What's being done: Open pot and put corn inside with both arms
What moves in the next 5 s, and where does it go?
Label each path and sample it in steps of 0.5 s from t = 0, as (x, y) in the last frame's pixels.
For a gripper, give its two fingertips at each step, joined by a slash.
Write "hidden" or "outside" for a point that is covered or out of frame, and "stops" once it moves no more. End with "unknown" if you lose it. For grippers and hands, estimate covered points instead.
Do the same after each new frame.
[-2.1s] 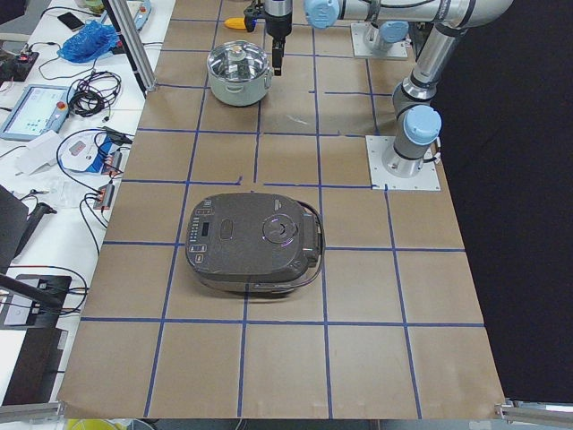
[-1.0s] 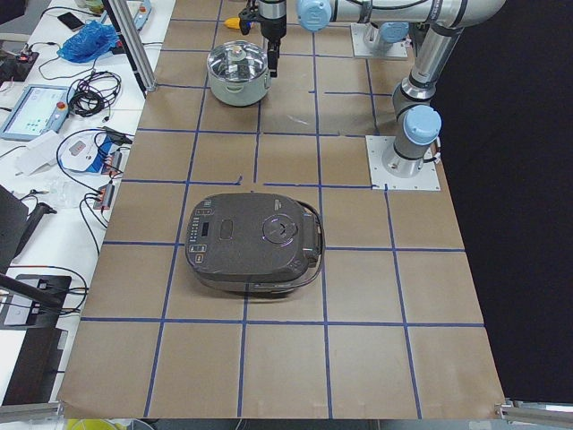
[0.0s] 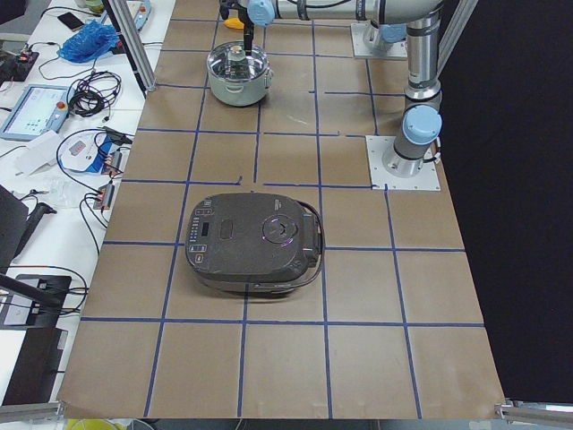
glass pot lid: (237, 60) (237, 60) (237, 60) (237, 60) (238, 60) (240, 56) (246, 46) (239, 70) (229, 106) (222, 123) (216, 137)
yellow corn cob: (238, 23) (238, 23) (238, 23) hidden hidden hidden (238, 23) hidden hidden (232, 13) (230, 25)
left gripper: (248, 55)/(248, 47) (243, 57)/(243, 50) (238, 59)/(239, 52) (236, 59)/(236, 53) (235, 58)/(235, 52) (237, 52)/(237, 48) (243, 40)/(243, 35) (236, 64)/(236, 59) (224, 100)/(225, 95) (217, 119)/(218, 113) (210, 134)/(211, 129)

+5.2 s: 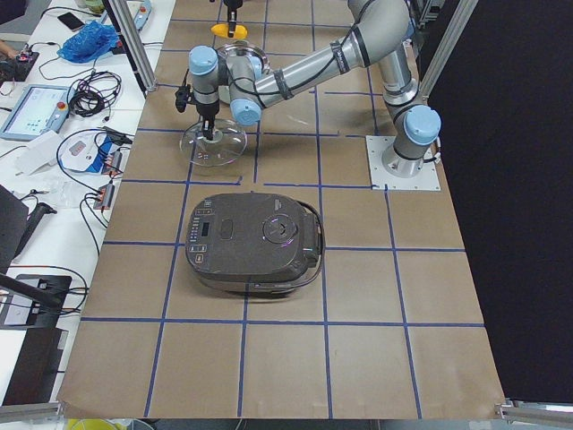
glass pot lid: (213, 142) (212, 149) (211, 155) stops
yellow corn cob: (229, 31) (233, 46) (237, 60) (238, 67) (239, 73) stops
left gripper: (208, 140)/(209, 134) (206, 145)/(207, 139) (204, 149)/(205, 142) (218, 126)/(219, 117) (242, 90)/(242, 81) (254, 79)/(255, 70) (258, 76)/(259, 68) stops
right gripper: (231, 37)/(231, 30) (235, 52)/(235, 44) (239, 65)/(239, 58) (240, 72)/(240, 65) (240, 78)/(240, 71) (241, 80)/(241, 72) outside outside outside outside outside

